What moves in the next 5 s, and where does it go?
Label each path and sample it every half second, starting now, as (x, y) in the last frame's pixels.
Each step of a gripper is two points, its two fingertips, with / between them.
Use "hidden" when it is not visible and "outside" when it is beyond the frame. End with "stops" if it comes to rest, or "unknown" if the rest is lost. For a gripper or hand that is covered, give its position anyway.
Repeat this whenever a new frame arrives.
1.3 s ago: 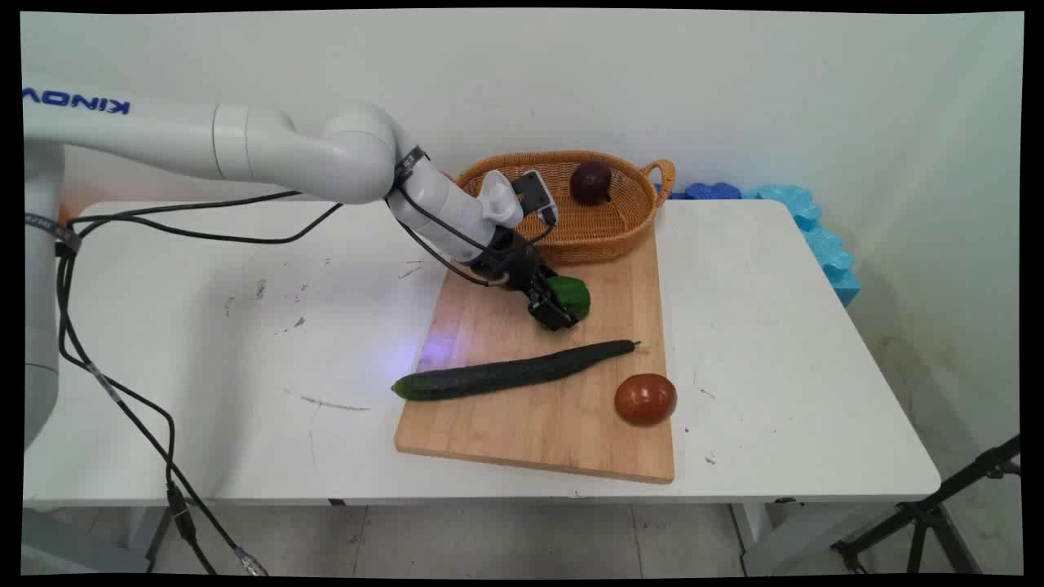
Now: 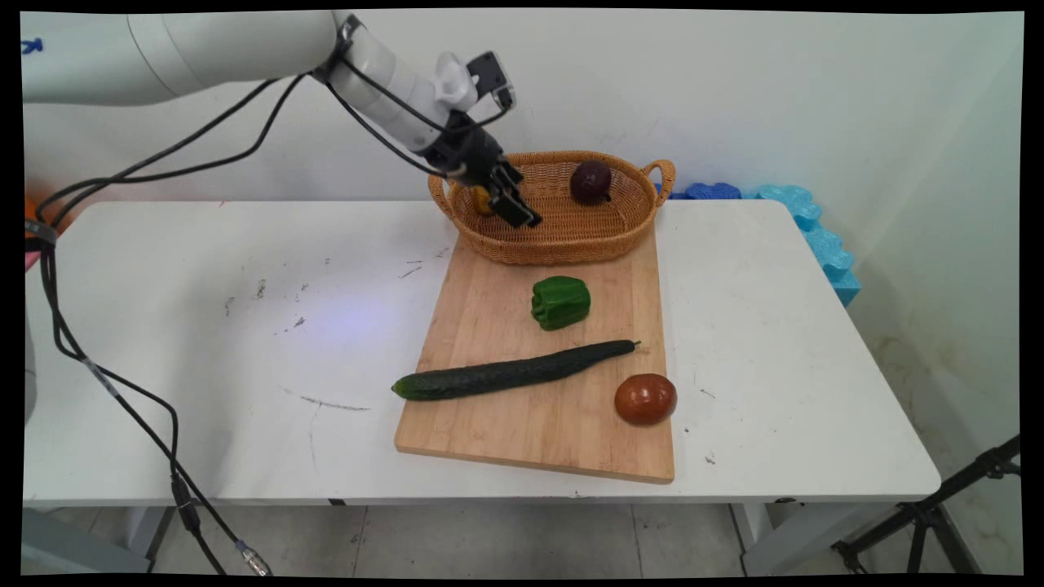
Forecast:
yellow-brown potato: (493, 196) (493, 196) (493, 196) (493, 196) (495, 195) (509, 192) (516, 180) (510, 171) (492, 201) (472, 249) (470, 290)
black two-finger gripper: (535, 225)/(527, 187) (515, 194)/(503, 168) (502, 191)/(491, 170) (505, 202)/(494, 178) (508, 212)/(497, 185) (513, 209)/(503, 182) (516, 198)/(507, 170) (507, 192)/(503, 161) (486, 222)/(486, 189) (464, 270)/(466, 235) (462, 310)/(466, 275)

